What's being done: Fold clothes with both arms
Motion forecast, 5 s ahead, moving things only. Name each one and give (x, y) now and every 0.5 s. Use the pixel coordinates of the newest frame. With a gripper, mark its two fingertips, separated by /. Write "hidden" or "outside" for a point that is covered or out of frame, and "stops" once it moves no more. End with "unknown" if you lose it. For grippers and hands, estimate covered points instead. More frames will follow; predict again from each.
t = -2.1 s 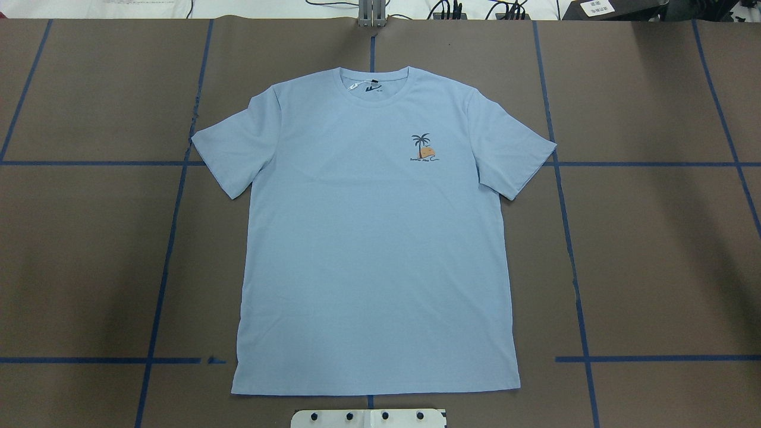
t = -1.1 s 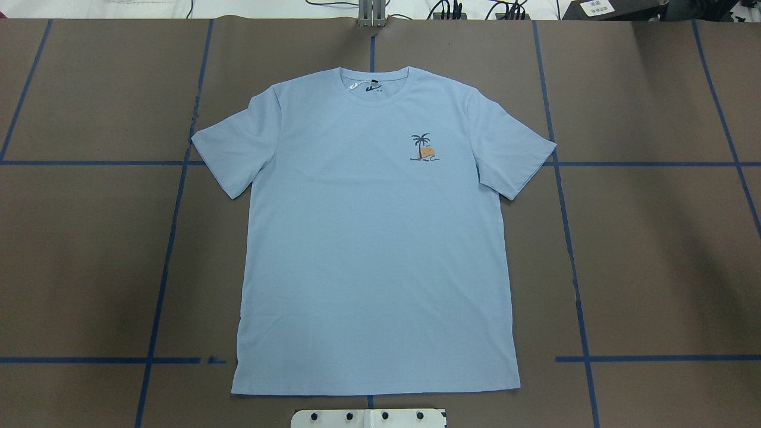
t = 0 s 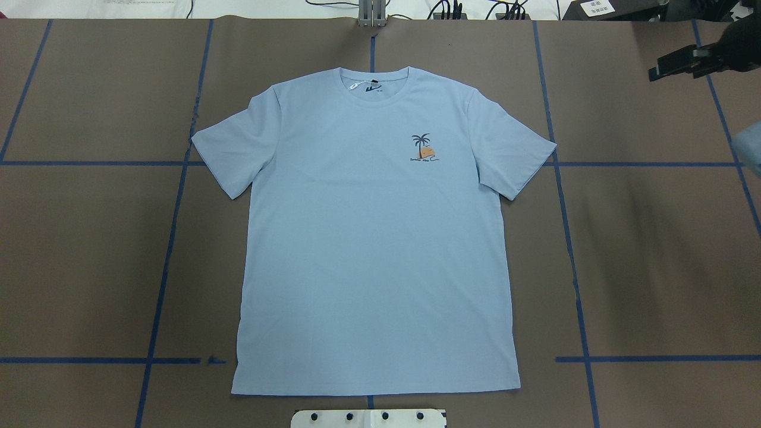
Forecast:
robot's right gripper: (649, 76)/(690, 73) (559, 92)/(592, 92) (539, 124)/(562, 124) (537, 140)/(558, 139) (539, 142)/(557, 142) (544, 144)/(544, 143) (533, 133)/(534, 133) (496, 117)/(497, 117) (447, 119)/(447, 119) (423, 125)/(424, 125) (413, 100)/(444, 102)

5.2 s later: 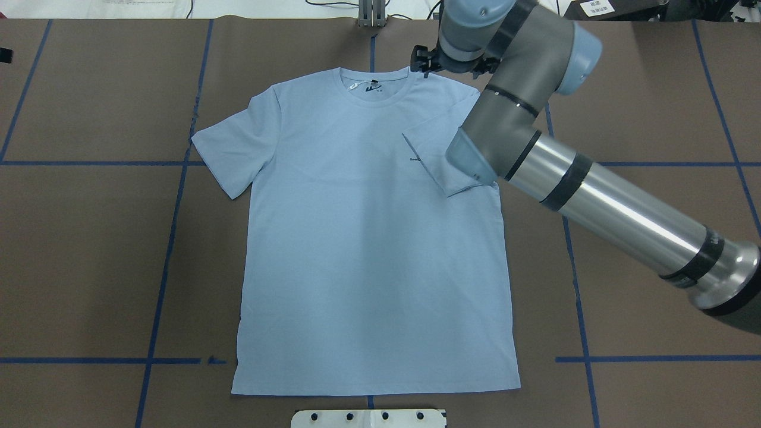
robot's left gripper: outside/(10, 55) (100, 89)/(137, 90) (182, 124)/(204, 120) (191, 132)/(212, 128) (196, 137)/(217, 134) (199, 138)/(215, 136) (195, 137)/(211, 136) (193, 138)/(210, 137) (194, 138)/(211, 137) (196, 138)/(211, 137) (207, 135)/(208, 135)
robot's right gripper: (430, 73)/(471, 73) (522, 23)/(568, 20) (566, 14)/(612, 11) (569, 15)/(615, 11) stops

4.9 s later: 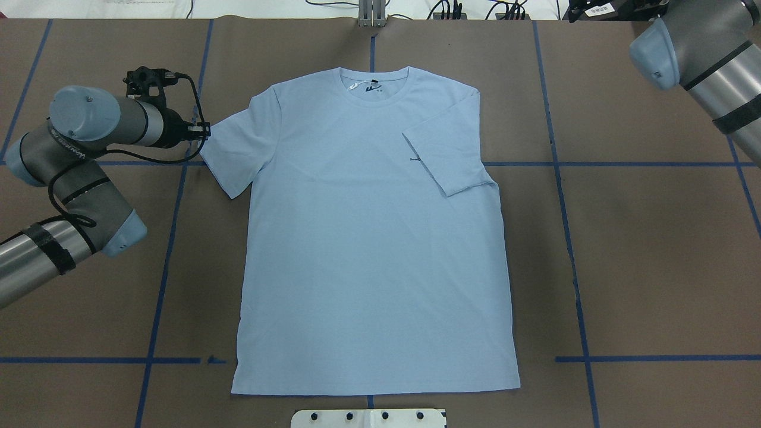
robot's left gripper: (206, 136)/(207, 136) (230, 125)/(230, 125) (287, 133)/(287, 133) (305, 131)/(307, 131) (297, 128)/(317, 129) (275, 129)/(317, 136) (251, 156)/(294, 160) (243, 221)/(285, 218) (250, 295)/(287, 289) (232, 355)/(265, 347) (232, 388)/(266, 380)
robot's right gripper: (570, 18)/(616, 15) (571, 19)/(617, 16) (571, 19)/(617, 16) (569, 21)/(615, 19) (571, 39)/(616, 36) (574, 59)/(619, 63) (502, 129)/(548, 134) (469, 231)/(514, 238) (491, 310)/(530, 321) (487, 340)/(523, 351) (486, 342)/(522, 353)

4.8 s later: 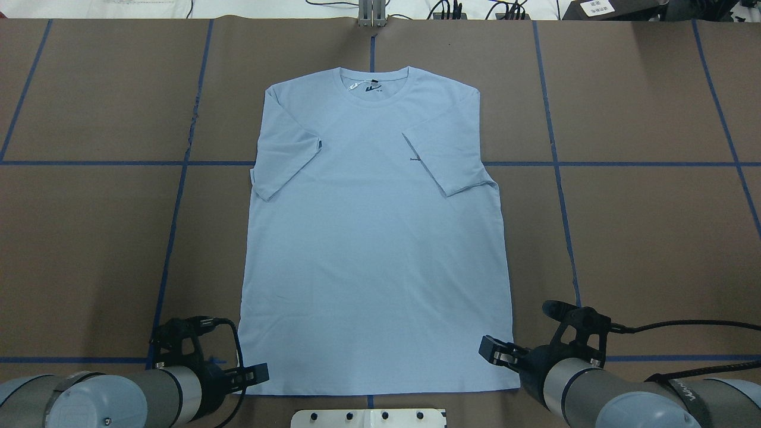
robot's left gripper: (231, 377)/(265, 369) (233, 394)/(266, 386) (231, 394)/(264, 386) (228, 394)/(261, 386) (233, 394)/(260, 388) (246, 390)/(251, 389) (252, 385)/(252, 385) stops
robot's right gripper: (486, 341)/(523, 352) (485, 342)/(522, 353) (484, 341)/(521, 353) (484, 341)/(521, 352) (483, 341)/(521, 352) (484, 342)/(522, 353) (496, 361)/(520, 372) (502, 366)/(527, 378) (502, 368)/(526, 379) (502, 368)/(523, 377) (512, 372)/(512, 372)

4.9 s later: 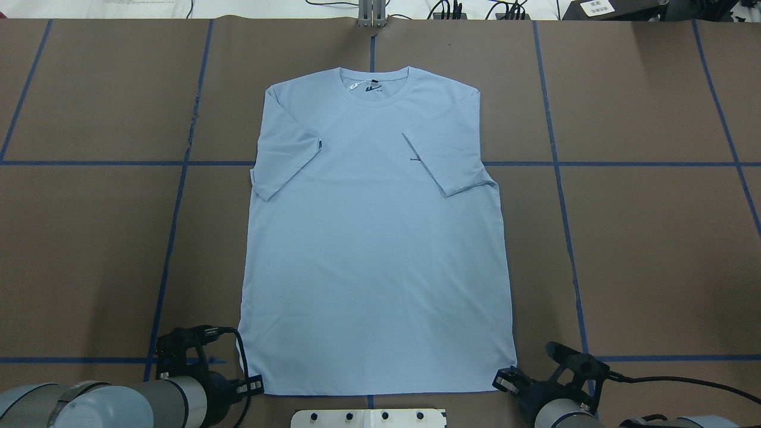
light blue T-shirt: (375, 234) (375, 234) (375, 234) (375, 234) (375, 234) (375, 235) (375, 249) (373, 261) (366, 264) (366, 213) (365, 201)
robot's left gripper: (254, 385)/(254, 385) (255, 385)/(256, 385) (255, 385)/(256, 385) (255, 386)/(256, 386) (255, 386)/(256, 386) (256, 386)/(256, 386) (256, 386)/(257, 386) (222, 411)/(223, 411) (207, 349)/(208, 349) (216, 200)/(216, 200) (232, 138)/(232, 138)
robot's right gripper: (507, 370)/(517, 374) (516, 372)/(516, 372) (507, 369)/(526, 377) (496, 368)/(536, 383) (497, 372)/(523, 382) (505, 374)/(510, 376) (513, 366)/(514, 366) (536, 383)/(537, 383) (527, 330)/(528, 331) (507, 224)/(508, 224) (487, 154)/(488, 154)

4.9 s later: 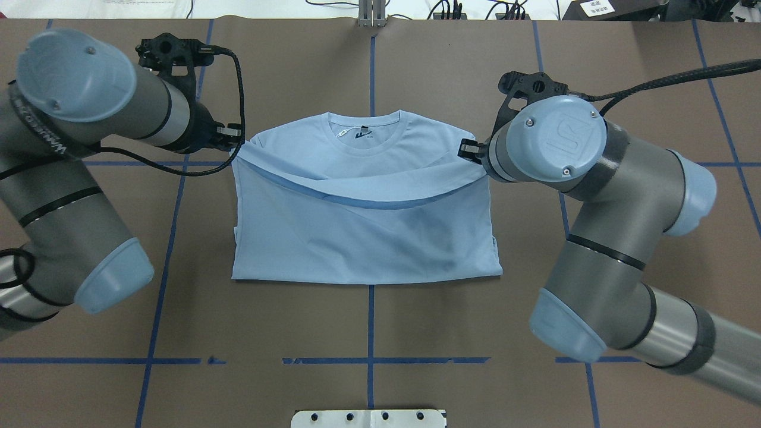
light blue T-shirt: (365, 202) (365, 198) (363, 194) (361, 191) (360, 190) (360, 190) (360, 190) (360, 190) (350, 189) (319, 186) (293, 183)
robot's left gripper: (228, 144)/(229, 144) (246, 122)/(246, 122) (250, 120)/(250, 120) (244, 115)/(259, 117) (215, 135)/(257, 144) (213, 203)/(253, 208) (219, 231)/(250, 234) (229, 246)/(254, 247) (243, 248)/(244, 248) (208, 221)/(209, 221) (159, 128)/(159, 129)
robot's right gripper: (489, 161)/(490, 162) (477, 136)/(478, 136) (475, 135)/(475, 135) (466, 132)/(476, 134) (440, 124)/(481, 129) (431, 129)/(475, 134) (428, 130)/(472, 134) (428, 132)/(472, 136) (427, 134)/(471, 138) stops

